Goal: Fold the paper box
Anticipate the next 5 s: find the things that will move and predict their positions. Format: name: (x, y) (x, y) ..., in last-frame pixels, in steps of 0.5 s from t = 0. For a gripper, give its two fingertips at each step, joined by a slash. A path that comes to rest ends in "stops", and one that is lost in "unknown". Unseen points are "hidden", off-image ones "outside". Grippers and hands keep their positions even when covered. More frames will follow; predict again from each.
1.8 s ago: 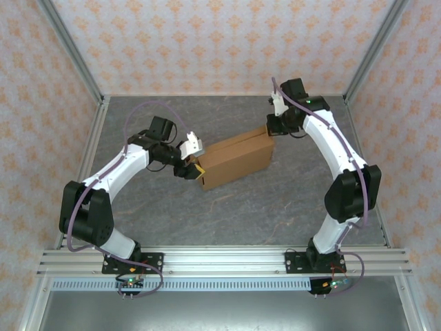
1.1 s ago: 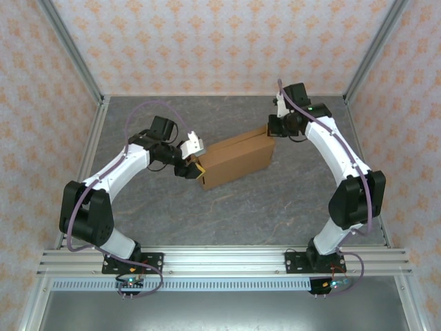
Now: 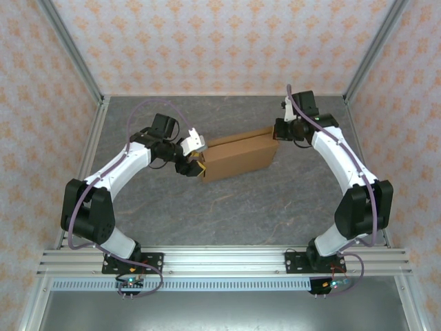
brown cardboard box: (237, 154) (237, 154) (235, 153) (234, 151) (234, 151) (234, 150) (234, 149) (235, 148) (234, 147) stops
robot's left gripper: (200, 155)/(205, 169) (199, 155)/(204, 168) (190, 156)/(198, 169) (183, 149)/(192, 156) (187, 137)/(194, 142) (191, 142)/(192, 142) (194, 141)/(194, 141) (195, 138)/(195, 138) (194, 135)/(194, 135) stops

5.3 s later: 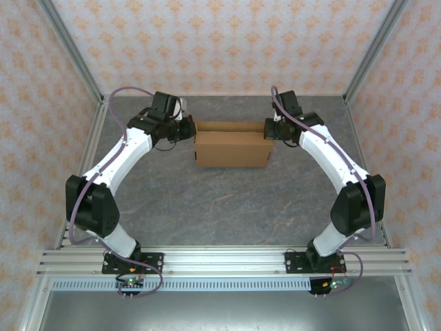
robot's left gripper: (195, 131)/(195, 131) (194, 132)/(195, 132) (192, 136)/(192, 136) (193, 135)/(193, 135) (194, 133)/(194, 133) (191, 137)/(191, 137) (189, 137)/(190, 137) (190, 139)/(190, 139) (191, 140)/(191, 140) (191, 145)/(193, 145) (184, 150)/(194, 150)

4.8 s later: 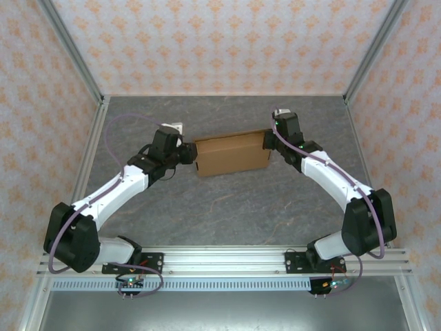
brown cardboard box: (232, 152) (232, 143) (232, 146) (232, 146) (232, 147) (233, 149) stops
robot's left gripper: (185, 148)/(194, 148) (183, 153)/(196, 154) (177, 125)/(192, 123) (189, 123)/(202, 120) (194, 132)/(203, 128) (194, 134)/(201, 131) (193, 134)/(199, 131) stops
robot's right gripper: (271, 134)/(271, 134) (273, 135)/(273, 135) (273, 135)/(273, 135) (273, 135)/(273, 135) (274, 136)/(274, 136) (272, 138)/(276, 138) (271, 141)/(278, 140) (267, 145)/(278, 144) (264, 146)/(281, 144) (265, 146)/(282, 145) (272, 131)/(284, 138)

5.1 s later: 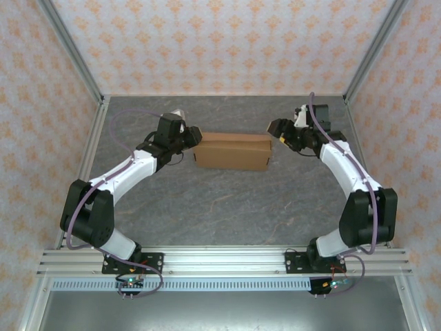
robot's left gripper: (192, 136)/(198, 133) (191, 136)/(198, 134) (191, 139)/(198, 136) (190, 142)/(200, 138) (192, 146)/(199, 142) stops
robot's right gripper: (269, 130)/(280, 138) (266, 137)/(272, 144) (268, 139)/(272, 144) (269, 138)/(272, 143) (269, 138)/(272, 142) (267, 136)/(272, 142) (270, 134)/(277, 144) (269, 141)/(273, 146) stops

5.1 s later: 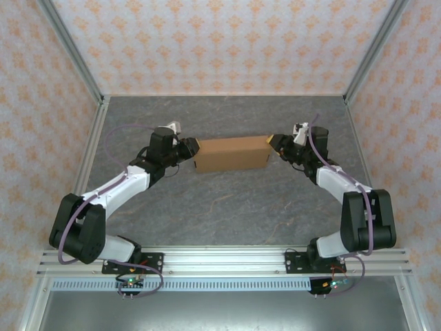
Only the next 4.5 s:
brown cardboard box: (232, 154) (231, 162) (230, 169) (230, 170) (229, 161) (229, 149) (228, 142) stops
robot's left gripper: (192, 146)/(198, 144) (191, 162)/(197, 160) (191, 186)/(200, 184) (187, 174)/(200, 170) (195, 165)/(205, 162) (188, 144)/(205, 139) (138, 144)/(164, 138) (128, 161)/(154, 159) (136, 157)/(160, 157) (134, 153)/(158, 152)
robot's right gripper: (268, 141)/(271, 144) (268, 156)/(272, 158) (266, 174)/(272, 178) (262, 168)/(273, 173) (259, 162)/(267, 165) (258, 138)/(271, 142) (309, 125)/(333, 132) (308, 161)/(332, 168) (297, 155)/(321, 160) (300, 149)/(323, 154)

